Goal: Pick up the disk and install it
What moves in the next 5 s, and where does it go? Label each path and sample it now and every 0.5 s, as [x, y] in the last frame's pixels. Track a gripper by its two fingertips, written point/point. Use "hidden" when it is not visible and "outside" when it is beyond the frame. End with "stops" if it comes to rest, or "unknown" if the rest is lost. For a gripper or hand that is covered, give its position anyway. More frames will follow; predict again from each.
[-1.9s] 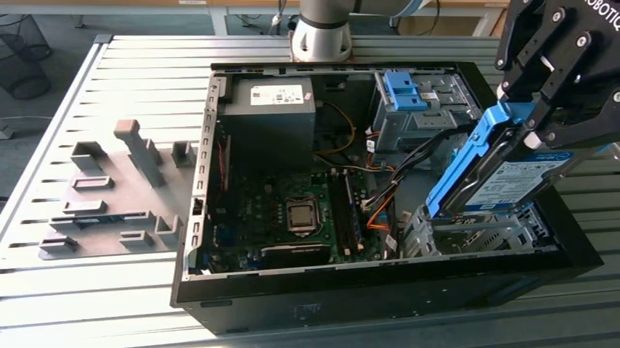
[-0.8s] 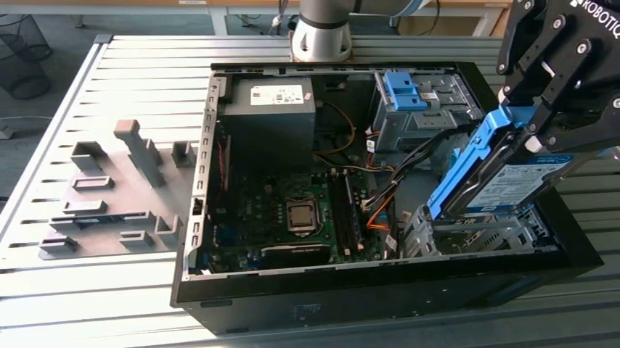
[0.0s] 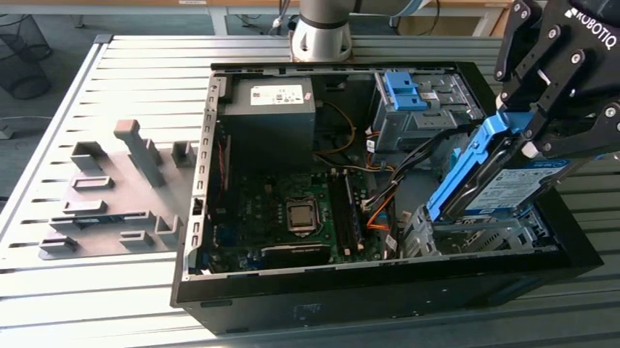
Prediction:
hard disk in blue caddy: [505, 168] [504, 169] [503, 170] [502, 170] [501, 171] [499, 173] [499, 175] [497, 178] stops
gripper: [497, 135]/[510, 158] [496, 137]/[509, 160] [494, 137]/[507, 160] [493, 137]/[506, 160] [492, 138]/[504, 161] [491, 141]/[503, 163] [489, 143]/[501, 166] [486, 147]/[498, 169] stops

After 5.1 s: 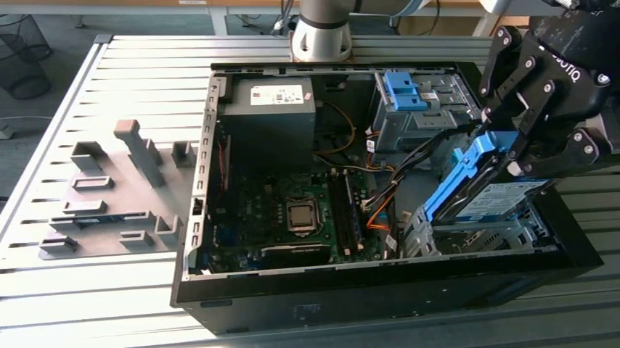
hard disk in blue caddy: [494, 181] [466, 218] [457, 230] stops
gripper: [483, 146]/[498, 174] [482, 144]/[499, 177] [478, 150]/[494, 183] [474, 155]/[489, 188] [472, 168]/[481, 187] [471, 180]/[474, 185] [469, 187]/[469, 187] [465, 192]/[465, 192] stops

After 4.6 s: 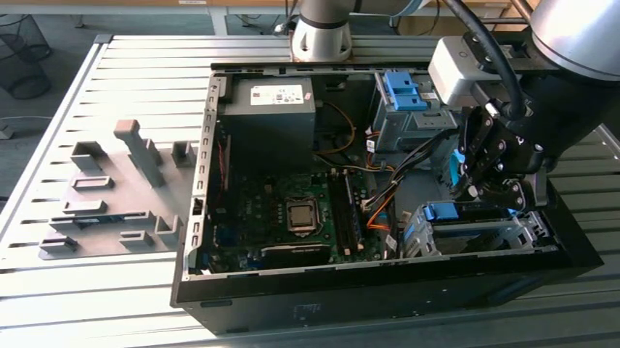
gripper: [464, 193]/[464, 193] [464, 193]/[464, 193] [475, 193]/[475, 193] [488, 193]/[489, 193] [497, 190]/[498, 190] [498, 181]/[498, 182] [494, 174]/[495, 175] [494, 174]/[495, 175] [489, 165]/[494, 174] stops

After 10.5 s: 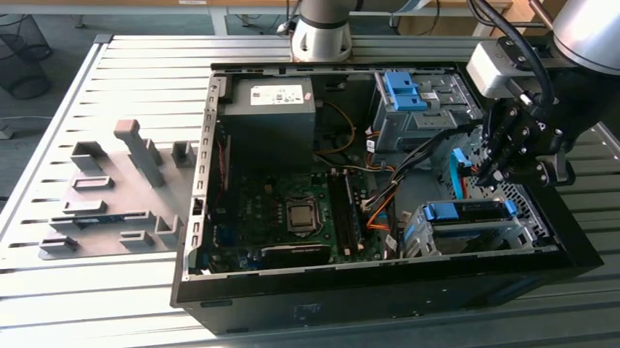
gripper: [486, 175]/[488, 179] [486, 175]/[488, 179] [486, 175]/[488, 179] [486, 176]/[488, 180] [488, 182]/[490, 187] [489, 187]/[491, 191] [490, 190]/[492, 195] stops

